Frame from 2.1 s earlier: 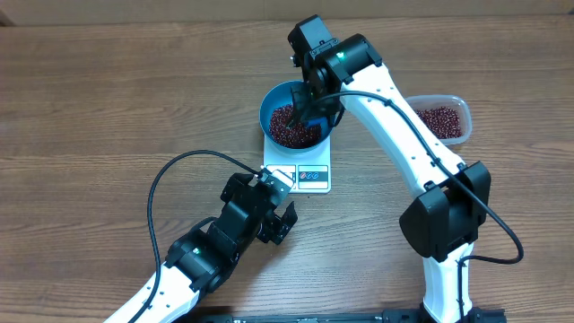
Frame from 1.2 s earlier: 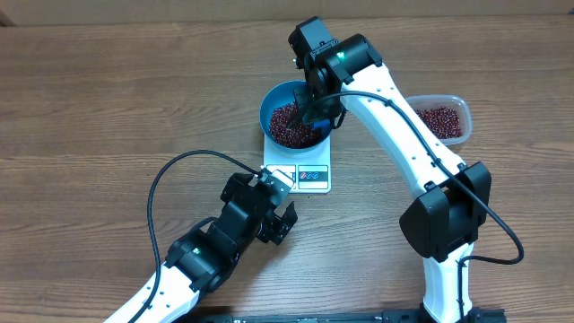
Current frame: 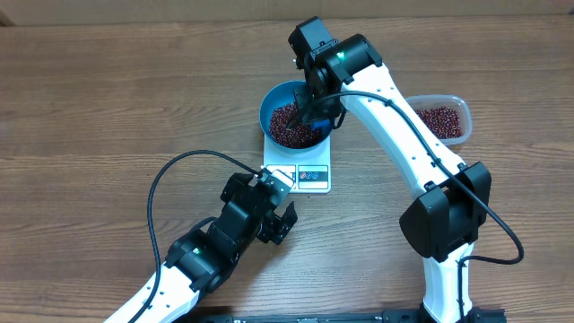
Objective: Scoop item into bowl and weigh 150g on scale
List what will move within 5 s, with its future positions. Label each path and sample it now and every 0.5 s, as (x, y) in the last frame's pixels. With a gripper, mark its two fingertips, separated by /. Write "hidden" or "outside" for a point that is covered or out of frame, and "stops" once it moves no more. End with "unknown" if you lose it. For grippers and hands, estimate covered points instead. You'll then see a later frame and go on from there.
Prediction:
blue plastic scoop: (317, 113) (321, 110) (323, 109) (323, 110) (323, 110) (319, 109) (314, 108) (318, 102) (346, 89) (412, 91) (467, 102)
robot's right gripper: (318, 112)/(318, 112) (319, 111)/(319, 111) (323, 109)/(323, 109) (324, 111)/(324, 111) (323, 111)/(323, 111) (319, 113)/(319, 113) (313, 116)/(313, 116) (324, 103)/(324, 103) (355, 90)/(355, 90) (433, 89)/(433, 89) (473, 106)/(473, 106)

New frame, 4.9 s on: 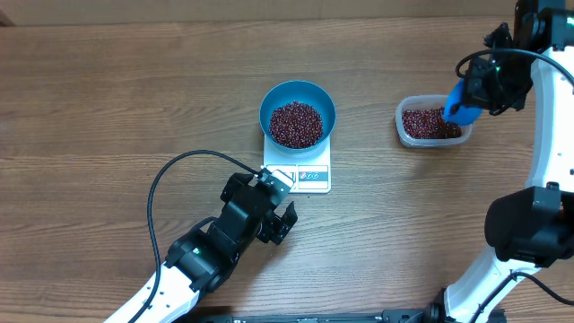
blue plastic scoop: (465, 101) (473, 106) (451, 103) (429, 101) (389, 98) (343, 96) (313, 99) (305, 111) (298, 121) (296, 126) (300, 121)
robot's right gripper: (468, 103)/(468, 103) (470, 107)/(470, 107) (468, 107)/(468, 107) (434, 103)/(434, 103) (363, 80)/(363, 80) (326, 94)/(326, 94) (321, 103)/(321, 103) (319, 114)/(319, 114) (304, 125)/(304, 125) (304, 131)/(304, 131) (310, 120)/(310, 120)

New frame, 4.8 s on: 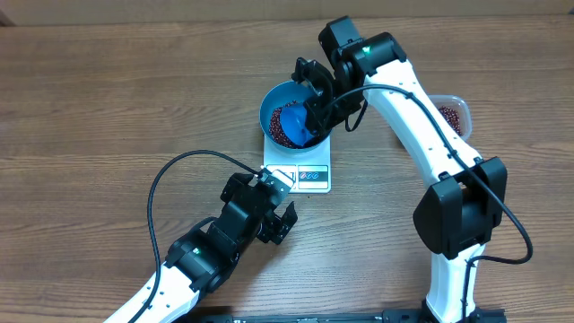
blue plastic scoop: (300, 124) (300, 117) (306, 108) (310, 101) (305, 104) (299, 109) (296, 114) (298, 113) (300, 113) (306, 109) (313, 98)
robot's right gripper: (311, 126)/(311, 126) (311, 117)/(311, 117) (313, 113)/(313, 113) (323, 105)/(323, 105) (315, 112)/(315, 112) (308, 118)/(308, 118) (306, 131)/(306, 131) (311, 126)/(311, 126) (312, 121)/(312, 121) (320, 113)/(320, 113) (327, 103)/(327, 103)

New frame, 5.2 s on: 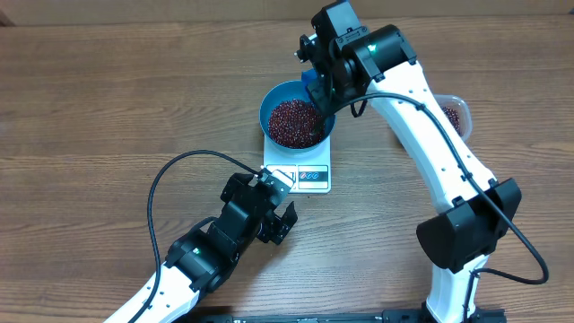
blue plastic scoop: (317, 92) (314, 93) (313, 92) (313, 92) (312, 95) (311, 98) (368, 81) (428, 79) (460, 90) (463, 90) (449, 100)
robot's right gripper: (326, 99)/(326, 99) (323, 102)/(323, 102) (323, 102)/(323, 102) (323, 101)/(323, 101) (323, 102)/(323, 102) (311, 108)/(311, 108) (375, 75)/(375, 75) (441, 88)/(441, 88) (466, 91)/(466, 91) (466, 89)/(466, 89) (442, 96)/(442, 96)

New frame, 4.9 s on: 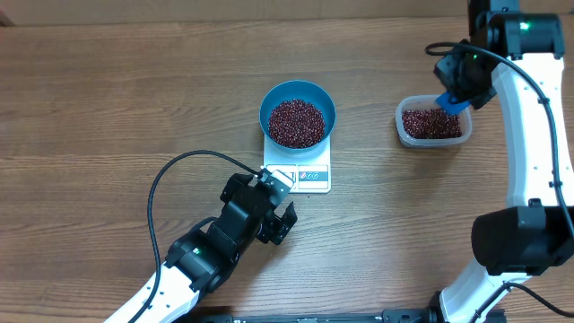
blue plastic scoop: (456, 97) (428, 112) (430, 120) (424, 127) stops
robot's left gripper: (252, 179)/(289, 206) (252, 179)/(289, 206) (252, 179)/(289, 206) (252, 179)/(289, 206) (252, 179)/(289, 206) (252, 179)/(289, 206) (252, 179)/(289, 206) (252, 179)/(289, 206) (252, 179)/(289, 206) (255, 172)/(293, 198) (254, 155)/(296, 179)
robot's right gripper: (451, 91)/(451, 91) (425, 99)/(425, 99) (418, 90)/(429, 111) (402, 108)/(431, 142) (414, 108)/(451, 139) (426, 100)/(475, 115) (427, 94)/(476, 108) stops

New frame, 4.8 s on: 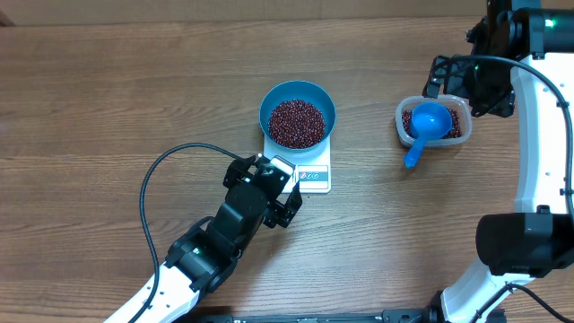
robot's left gripper: (255, 159)/(296, 184) (255, 148)/(298, 171) (251, 149)/(296, 166) (247, 147)/(294, 162) (247, 148)/(293, 162) (255, 173)/(298, 188) (255, 187)/(298, 199) (255, 187)/(298, 199) (254, 190)/(296, 202) (253, 190)/(294, 206) (201, 159)/(247, 175)

